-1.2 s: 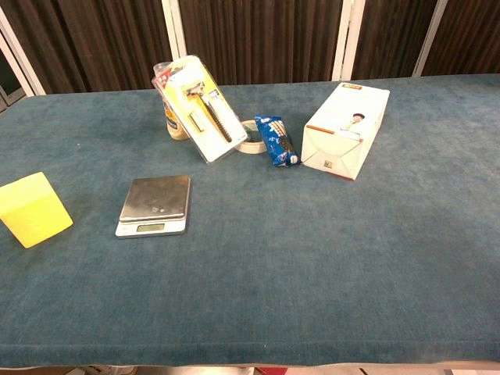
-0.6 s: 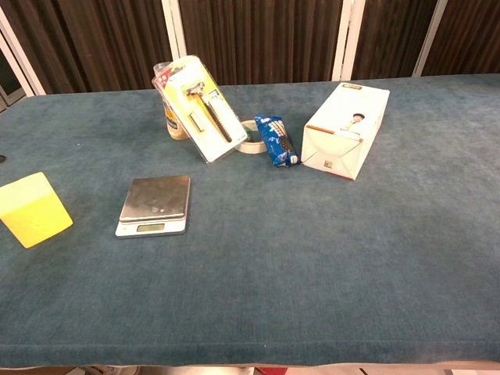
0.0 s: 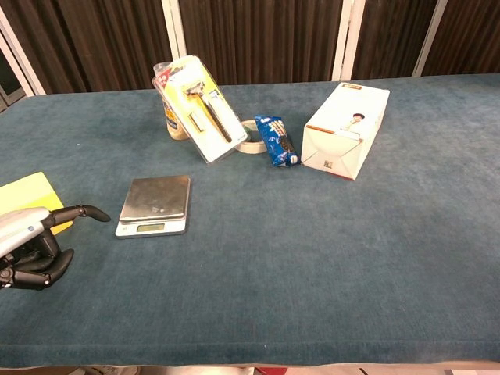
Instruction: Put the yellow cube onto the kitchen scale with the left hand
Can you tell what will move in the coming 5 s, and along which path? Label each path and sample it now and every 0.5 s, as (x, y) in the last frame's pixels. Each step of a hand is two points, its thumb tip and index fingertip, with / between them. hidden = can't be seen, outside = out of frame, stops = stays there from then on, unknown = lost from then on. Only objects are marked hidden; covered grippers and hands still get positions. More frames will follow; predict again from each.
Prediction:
yellow cube: (30, 209) (30, 209) (30, 209) (30, 209) (30, 209) (30, 209) (30, 209) (33, 200) (62, 164) (136, 162) (153, 165)
left robot hand: (72, 250)/(110, 220) (87, 255)/(122, 227) (90, 256)/(125, 229) (89, 259)/(126, 230) (91, 261)/(127, 232) (65, 193)/(89, 133) (51, 203)/(71, 139) (46, 220)/(63, 164) (75, 181)/(83, 136) (146, 180)/(154, 133) (157, 182)/(164, 121)

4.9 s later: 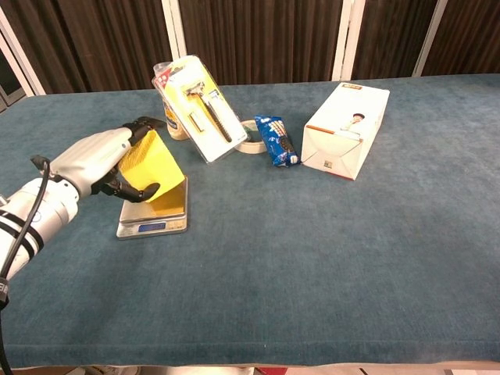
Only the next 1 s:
yellow cube: (150, 165) (165, 168) (165, 168)
left robot hand: (159, 184)/(166, 124) (147, 173)/(158, 109) outside

